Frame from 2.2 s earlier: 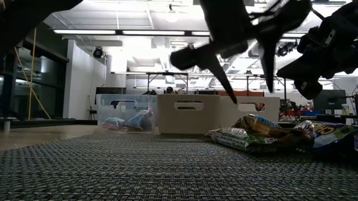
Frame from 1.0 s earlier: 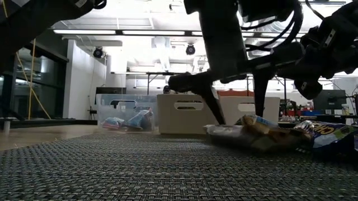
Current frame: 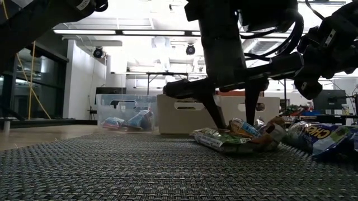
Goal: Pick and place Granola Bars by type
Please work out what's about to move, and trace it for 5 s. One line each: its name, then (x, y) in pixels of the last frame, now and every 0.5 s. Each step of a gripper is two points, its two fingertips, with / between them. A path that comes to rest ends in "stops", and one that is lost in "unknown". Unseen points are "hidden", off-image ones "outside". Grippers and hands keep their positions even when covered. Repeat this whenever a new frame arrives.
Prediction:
light blue and orange granola bar: (245, 129) (242, 69) (239, 21) hidden hidden (249, 46) (245, 86) hidden hidden hidden hidden
green granola bar: (228, 140) (224, 141) (220, 141) stops
brown and green granola bar: (267, 134) (274, 136) (279, 137) stops
robot's left gripper: (228, 141)/(250, 139) (237, 123)/(245, 122) (271, 1)/outside outside outside (239, 56)/(242, 54) (246, 95)/(249, 93) (242, 102)/(249, 97) (242, 96)/(251, 88) (216, 46)/(227, 39) (209, 35)/(227, 26)
robot's right gripper: (278, 73)/(278, 73) (278, 73)/(278, 73) (278, 75)/(278, 75) (278, 78)/(278, 78) stops

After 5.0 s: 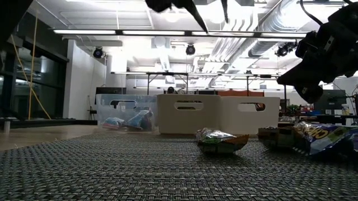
green granola bar: (220, 141) (220, 141) (220, 141) (220, 141) (220, 141) (218, 141) (224, 142) (231, 141) (232, 141) (230, 140) (228, 140)
brown and green granola bar: (279, 137) (279, 137) (279, 137) (279, 137) (279, 137) (275, 138) (283, 138) (293, 138) (296, 138) stops
dark blue Chewy granola bar: (328, 140) (328, 140) (328, 140) (328, 140) (328, 140) (324, 140) (330, 141) (336, 141) stops
robot's left gripper: (209, 35)/(227, 26) (212, 85)/(236, 79) (212, 100)/(237, 95) (215, 111)/(243, 106) (190, 118)/(241, 114) (190, 146)/(246, 145) (198, 147)/(236, 147) (205, 148)/(230, 148) (210, 132)/(227, 131) (212, 131)/(227, 130) (215, 130)/(232, 129)

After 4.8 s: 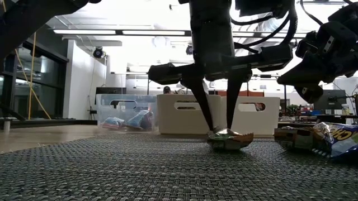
green granola bar: (229, 140) (227, 141) (227, 140) (226, 139) (225, 135) (235, 99) (249, 51) hidden (239, 51) (242, 73) hidden
robot's left gripper: (214, 130)/(228, 129) (210, 134)/(236, 133) (212, 139)/(238, 138) (217, 139)/(232, 138) (221, 138)/(227, 138) (228, 109)/(234, 108) (278, 11)/(283, 6) outside (244, 32)/(246, 29) (240, 81)/(243, 79) (233, 94)/(236, 93)

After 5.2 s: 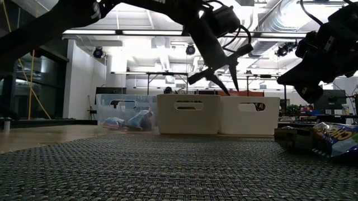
brown and green granola bar: (296, 138) (296, 138) (296, 138) (296, 138) (296, 138) (296, 138) (296, 138) (296, 138) (294, 138) (286, 136) (279, 134)
robot's left gripper: (231, 96)/(238, 92) (237, 75)/(249, 65) (260, 17)/outside outside (290, 62)/(325, 38) (270, 112)/(300, 100) (268, 123)/(296, 113) (274, 119)/(302, 109) (276, 140)/(306, 133) (274, 144)/(298, 139) (277, 143)/(293, 139)

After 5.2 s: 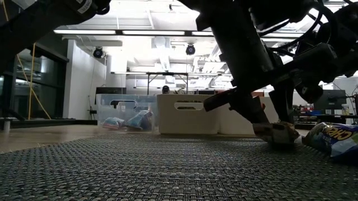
brown and green granola bar: (276, 133) (278, 87) (284, 38) hidden hidden hidden (233, 66) (235, 100) (239, 110) (243, 109) hidden
robot's left gripper: (276, 140)/(292, 136) (282, 119)/(298, 113) (322, 7)/outside outside (263, 2)/outside (230, 43)/(236, 38) (228, 72)/(235, 68) (229, 100)/(237, 97) (229, 114)/(238, 112) (235, 108)/(243, 106) (237, 104)/(246, 101)

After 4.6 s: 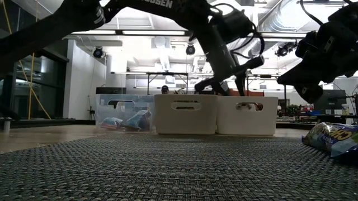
robot's left gripper: (237, 105)/(245, 102) (236, 104)/(247, 100) (240, 84)/(256, 74) outside outside outside (300, 52)/(341, 23) (293, 115)/(340, 96) (288, 127)/(334, 112) (302, 147)/(354, 133) (313, 162)/(348, 156)

